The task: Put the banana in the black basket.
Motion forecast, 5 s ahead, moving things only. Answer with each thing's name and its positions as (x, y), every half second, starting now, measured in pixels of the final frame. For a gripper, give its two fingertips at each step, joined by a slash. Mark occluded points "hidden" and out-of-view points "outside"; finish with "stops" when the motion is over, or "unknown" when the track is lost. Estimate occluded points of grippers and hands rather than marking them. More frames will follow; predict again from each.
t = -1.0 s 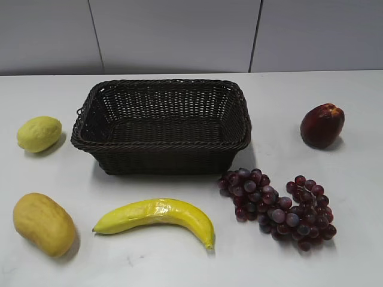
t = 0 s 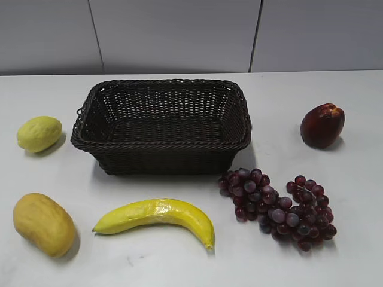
yellow banana: (159, 217) (159, 217) (159, 217) (159, 217) (159, 217) (159, 217) (158, 213) (155, 197) (151, 181) (156, 127) (164, 64)
robot's right gripper: outside outside (306, 134)/(338, 124) (197, 182)/(225, 161) (159, 214)/(180, 181) (157, 227)/(174, 191) (158, 225)/(171, 195) (165, 222)/(171, 204) (163, 206)/(171, 188) (165, 120)/(174, 104) (171, 69)/(180, 54)

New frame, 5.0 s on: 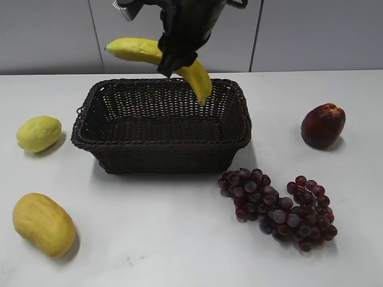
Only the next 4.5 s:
yellow banana: (165, 62) (166, 93) (169, 117) stops
robot's right gripper: (172, 70)/(181, 55) (167, 96)/(180, 71) (182, 83)/(201, 56) (211, 43)/(241, 19) (250, 91)/(285, 67) (358, 216)/outside outside outside stops

